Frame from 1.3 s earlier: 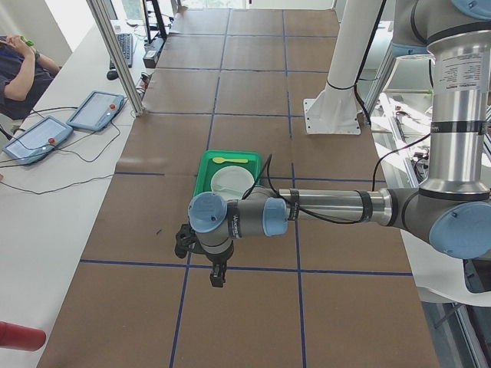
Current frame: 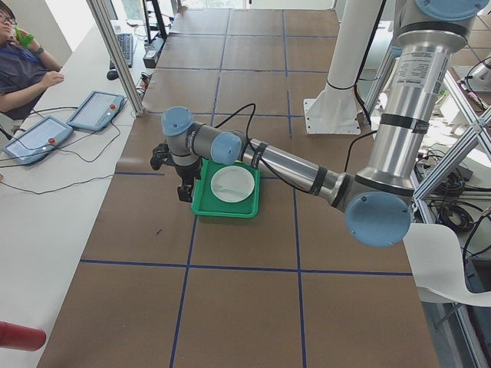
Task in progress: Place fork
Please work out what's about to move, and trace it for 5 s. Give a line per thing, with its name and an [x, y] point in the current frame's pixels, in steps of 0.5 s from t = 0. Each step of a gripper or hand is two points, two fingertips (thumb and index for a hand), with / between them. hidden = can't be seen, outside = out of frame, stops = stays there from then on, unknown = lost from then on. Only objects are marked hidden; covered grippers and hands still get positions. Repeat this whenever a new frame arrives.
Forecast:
pale plastic fork: [229, 190] [229, 190] [229, 190] [229, 190] [231, 188] [233, 186] [232, 191] [231, 200] [229, 205] [229, 208] [229, 209]
robot gripper: [185, 202]/[186, 198] [206, 194]/[207, 190] [219, 193]/[219, 189] [225, 197]/[226, 193] [228, 194]/[229, 191] [231, 190]/[231, 188] [231, 194]/[231, 192] [231, 203]/[231, 201] [229, 208]/[229, 206] [225, 207]/[225, 204] [220, 203]/[220, 199]
human hand on the left: [16, 38]/[13, 29] [18, 37]/[14, 28] [22, 40]/[18, 31] [27, 45]/[24, 39] [28, 43]/[28, 37] [29, 40]/[31, 34] stops

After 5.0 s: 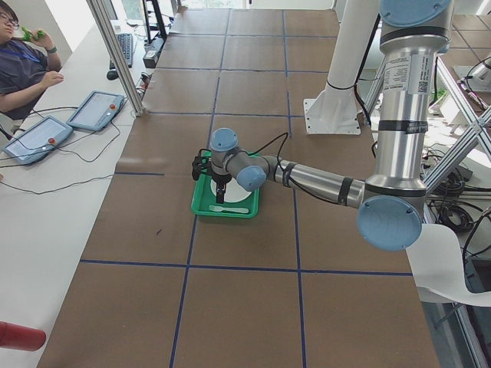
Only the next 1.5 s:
robot gripper: [220, 203]/[220, 199] [209, 223]/[209, 219] [203, 244]/[204, 240] [211, 267]/[211, 262]

